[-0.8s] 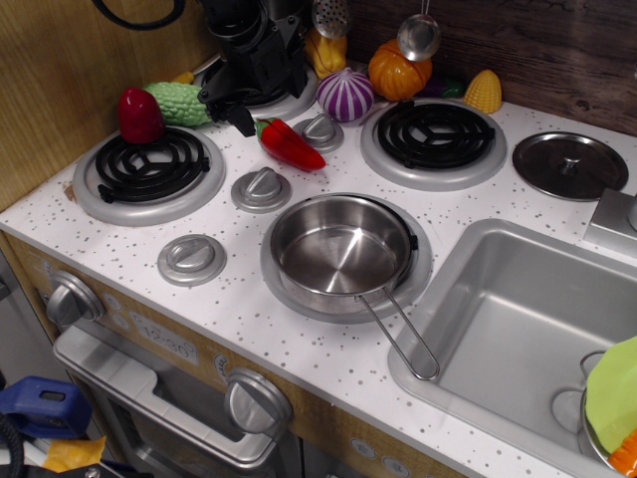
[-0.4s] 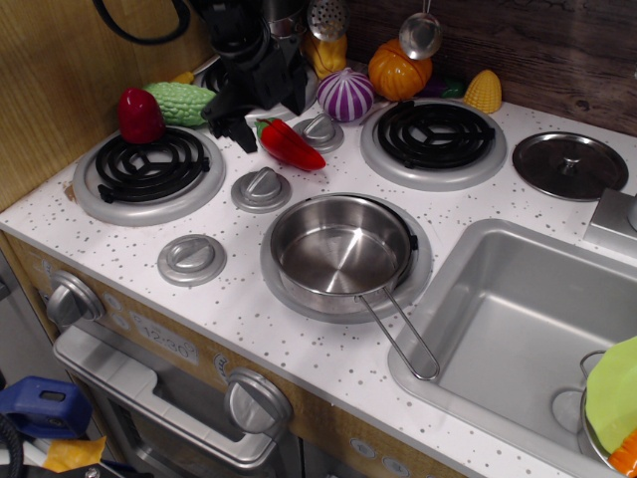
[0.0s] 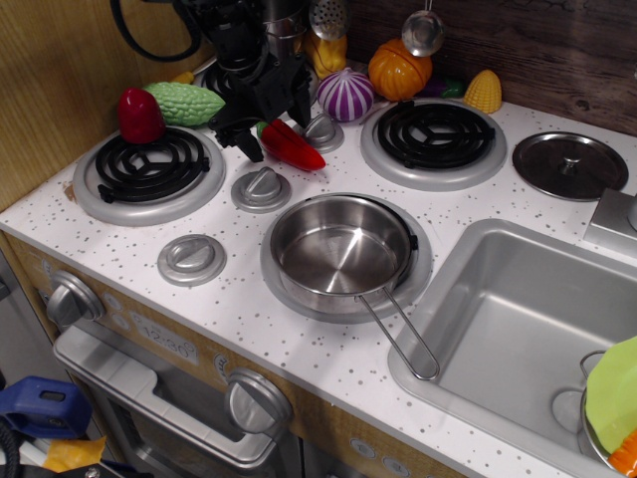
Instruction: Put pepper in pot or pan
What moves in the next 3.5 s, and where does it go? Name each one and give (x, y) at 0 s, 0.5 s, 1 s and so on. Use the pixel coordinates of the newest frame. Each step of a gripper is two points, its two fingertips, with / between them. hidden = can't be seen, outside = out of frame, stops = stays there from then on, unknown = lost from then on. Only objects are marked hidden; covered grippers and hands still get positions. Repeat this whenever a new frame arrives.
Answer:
red chili pepper: (289, 144) (290, 144) (287, 141) (290, 150) (295, 103) (320, 107) (381, 156) (401, 194)
black robot gripper: (258, 160)/(306, 126) (268, 158)/(301, 133) (268, 156)/(298, 132) (270, 164)/(300, 139) (269, 115)/(295, 92) (289, 118)/(311, 95) (350, 172)/(368, 146) (368, 212)/(387, 183)

